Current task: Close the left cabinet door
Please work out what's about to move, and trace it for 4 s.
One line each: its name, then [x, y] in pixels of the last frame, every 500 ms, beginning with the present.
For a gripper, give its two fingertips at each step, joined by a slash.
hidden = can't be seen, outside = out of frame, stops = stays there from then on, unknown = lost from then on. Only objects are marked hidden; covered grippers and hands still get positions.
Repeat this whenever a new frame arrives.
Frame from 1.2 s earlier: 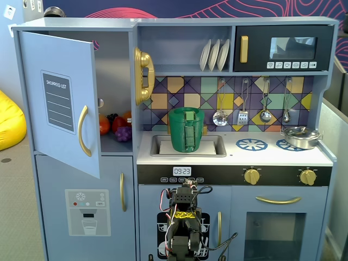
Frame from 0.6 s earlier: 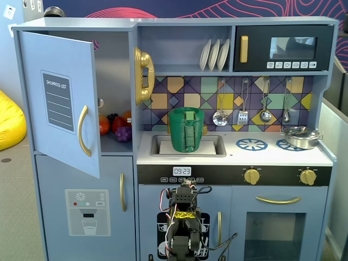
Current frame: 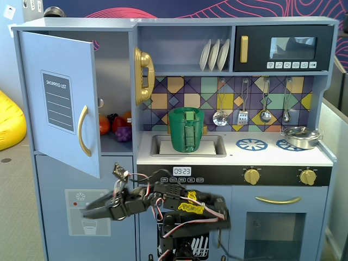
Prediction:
blue cabinet door with shopping list: [61, 99] [61, 99] [65, 98] [70, 96] [75, 93] [78, 91] stops
black robot gripper: [85, 208]/[83, 215] [42, 187]/[40, 194] [56, 167]/[52, 174] [73, 153]/[68, 158] [90, 144]/[84, 148] [121, 153]/[116, 157] [175, 190]/[173, 196] [185, 209]/[185, 214] [185, 212]/[185, 217]

